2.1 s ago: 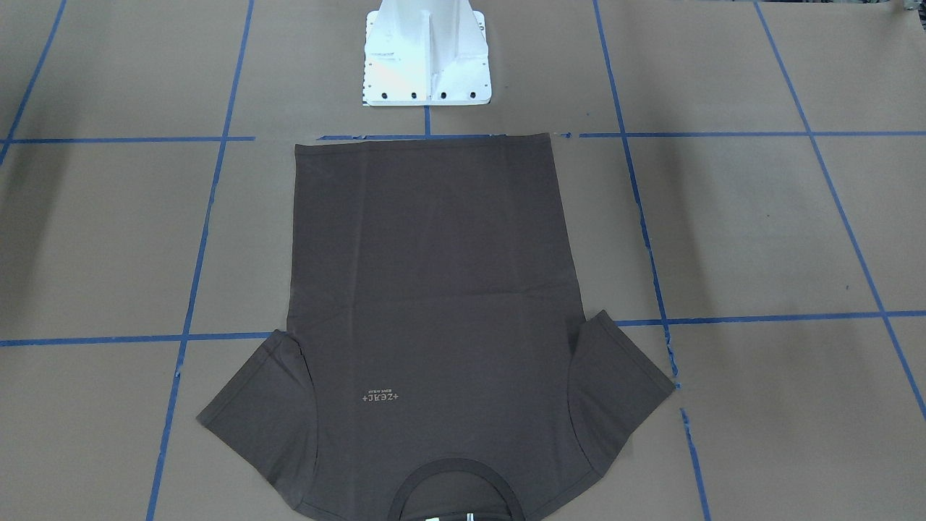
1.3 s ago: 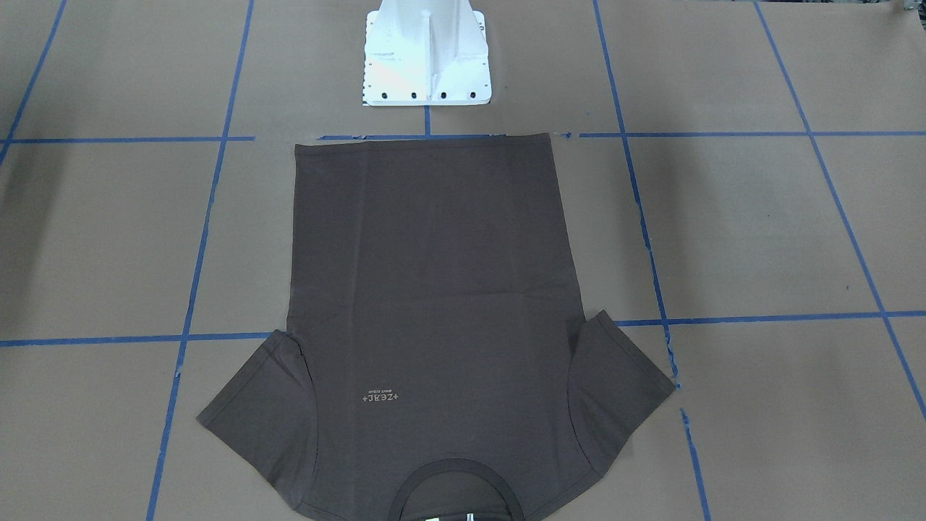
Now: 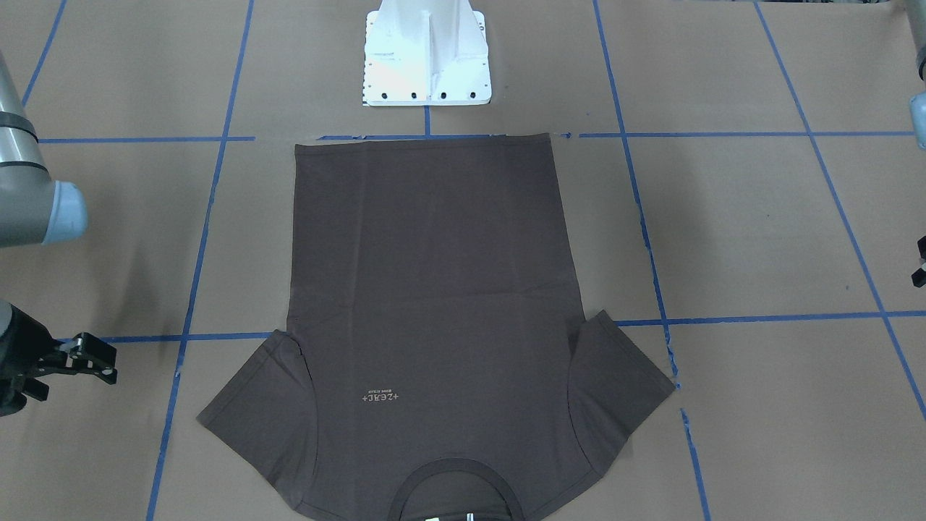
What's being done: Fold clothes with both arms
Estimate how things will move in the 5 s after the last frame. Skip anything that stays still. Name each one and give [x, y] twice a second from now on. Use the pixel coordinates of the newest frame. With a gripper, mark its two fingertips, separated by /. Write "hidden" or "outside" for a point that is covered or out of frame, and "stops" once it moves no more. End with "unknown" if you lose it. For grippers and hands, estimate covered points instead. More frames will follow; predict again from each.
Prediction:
robot's right gripper: [112, 378]/[48, 393] [194, 408]/[136, 413] [220, 404]/[163, 409] [236, 408]/[179, 414] [240, 407]/[187, 412] [238, 409]/[198, 413] [240, 415]/[224, 417] [251, 414]/[250, 414] [293, 410]/[292, 410] [352, 405]/[351, 405] [377, 396]/[372, 397]

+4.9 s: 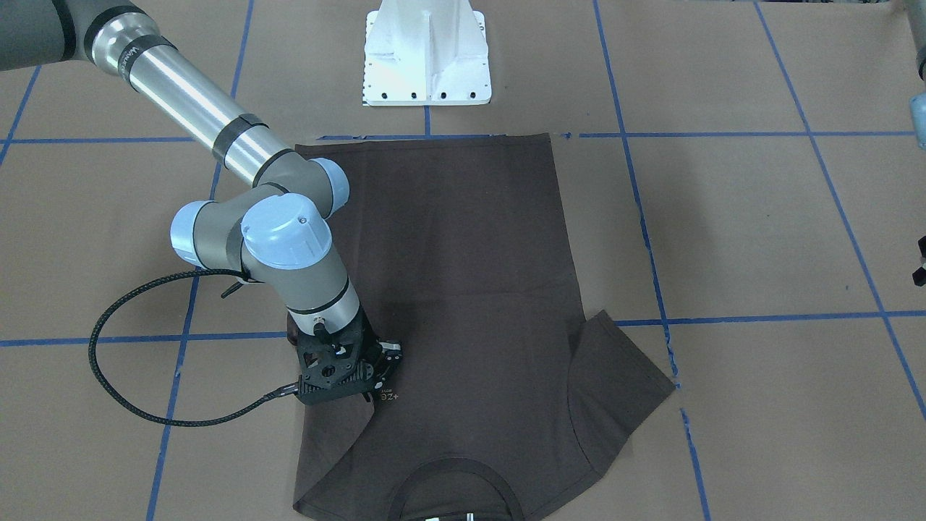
robot's left gripper: outside/[920, 284] outside/[921, 291] [884, 349]/[820, 336] [738, 359]/[682, 357] [694, 374]/[644, 377] [691, 382]/[641, 386] [687, 388]/[640, 392] [675, 393]/[650, 395] [660, 394]/[657, 395] [642, 394]/[640, 394] [589, 397]/[587, 397]
robot's right gripper: [375, 397]/[372, 397] [395, 386]/[352, 395] [339, 344]/[276, 344] [235, 304]/[168, 309] [215, 292]/[149, 298] stops

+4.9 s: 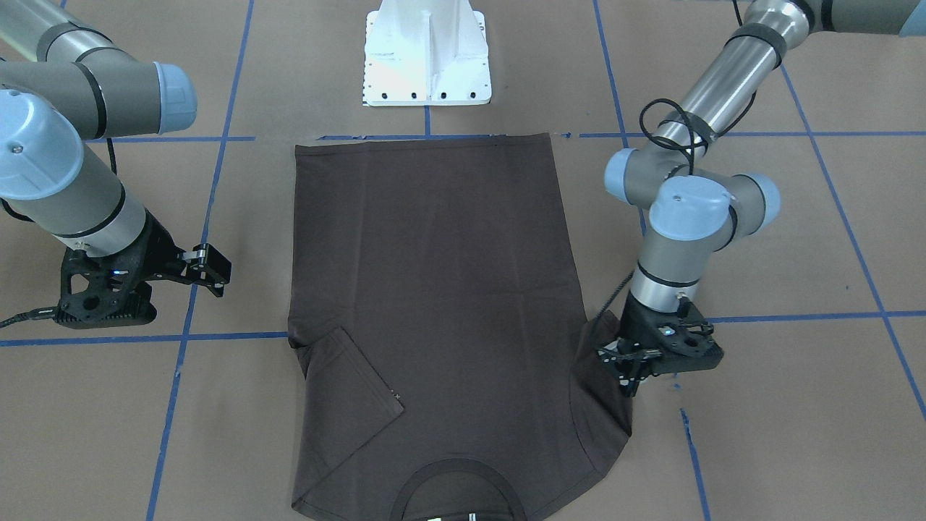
robot's left gripper: [605, 397]/[603, 397] [538, 395]/[536, 396] [523, 387]/[499, 391] [536, 339]/[481, 338] [579, 260]/[523, 250] [593, 227]/[538, 214] [591, 217]/[535, 202] stops
robot's right gripper: [219, 291]/[153, 296] [219, 286]/[152, 291] [217, 287]/[150, 292] [221, 271]/[156, 275] [254, 209]/[198, 209] [286, 179]/[241, 178] [324, 156]/[279, 152] [326, 150]/[282, 146] [319, 150]/[275, 147] [316, 151]/[280, 148] [306, 151]/[294, 150]

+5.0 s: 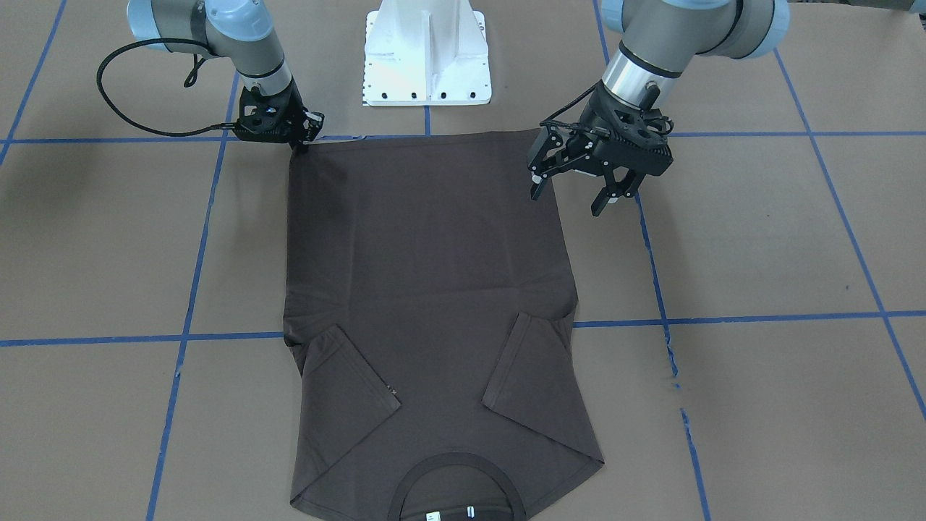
robot's left gripper: [591, 215]/[535, 199] [592, 216]/[536, 200] [577, 188]/[528, 183] [538, 135]/[501, 145] [545, 130]/[509, 144] [552, 133]/[517, 148] [552, 131]/[518, 146] [547, 124]/[513, 139] [546, 123]/[513, 137] [548, 126]/[517, 140] [543, 132]/[522, 141]

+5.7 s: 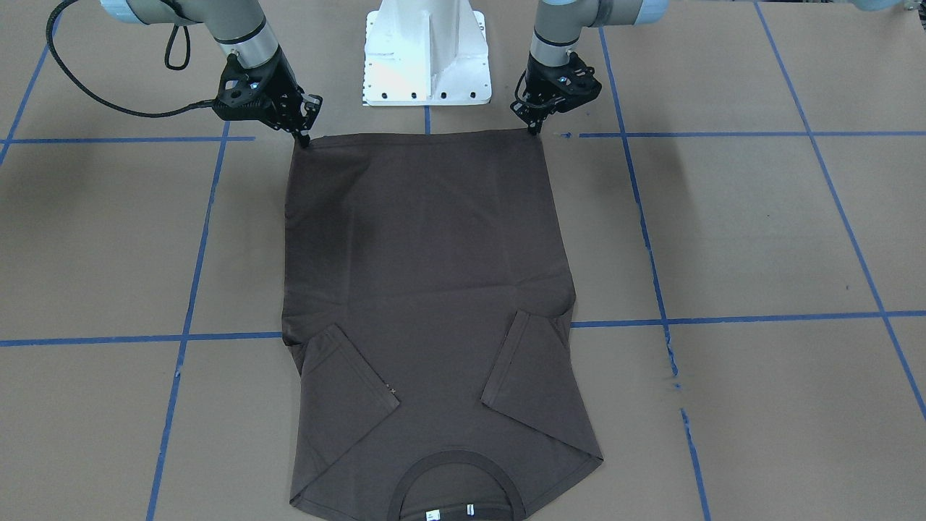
dark brown T-shirt: [433, 329] [431, 310] [430, 292] [429, 272] [428, 251] [427, 243] [429, 269] [431, 294] [430, 300] [429, 306] [428, 309]
robot's left gripper: [533, 136]/[533, 136] [532, 127]/[531, 128] [527, 94]/[526, 94] [524, 36]/[523, 36] [522, 27]/[521, 27] [540, 65]/[539, 65] [557, 125]/[555, 126] [581, 197]/[580, 198] [594, 261]/[592, 261] [609, 299]/[607, 300] [595, 326]/[593, 326]
robot's right gripper: [305, 145]/[305, 145] [305, 139]/[304, 139] [306, 94]/[305, 94] [302, 43]/[301, 43] [303, 47]/[302, 47] [303, 92]/[302, 92] [281, 153]/[280, 153] [283, 207]/[282, 207] [269, 273]/[268, 272] [269, 324]/[268, 324] [285, 357]/[284, 356]

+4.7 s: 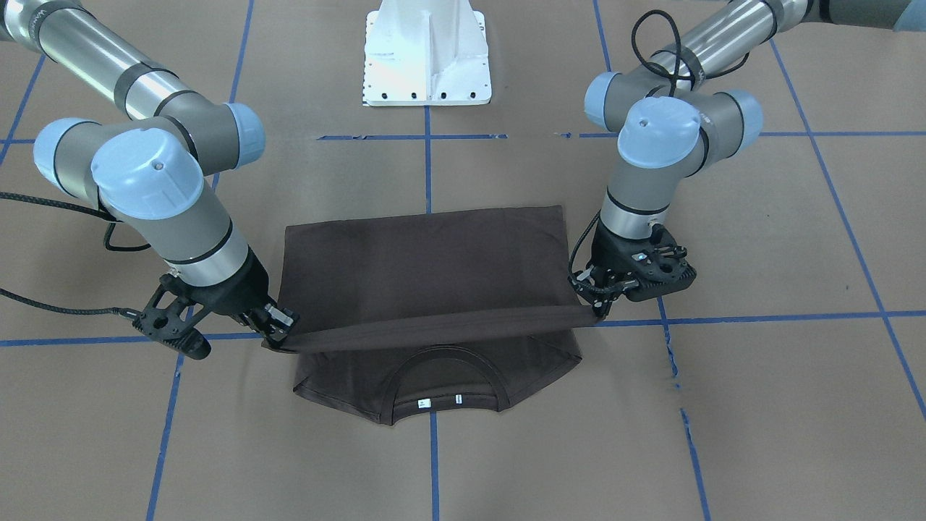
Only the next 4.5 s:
robot's left gripper: [602, 313]/[600, 314] [592, 330]/[590, 331] [591, 337]/[590, 338] [590, 339]/[589, 339] [599, 334]/[569, 342] [602, 324]/[550, 336] stops
robot's right gripper: [278, 341]/[278, 341] [287, 366]/[286, 366] [286, 373]/[285, 372] [285, 373]/[284, 373] [300, 374]/[270, 365] [289, 327]/[243, 318] [309, 249]/[262, 242] [312, 252]/[265, 244] [307, 257]/[272, 251] [292, 254]/[290, 253]

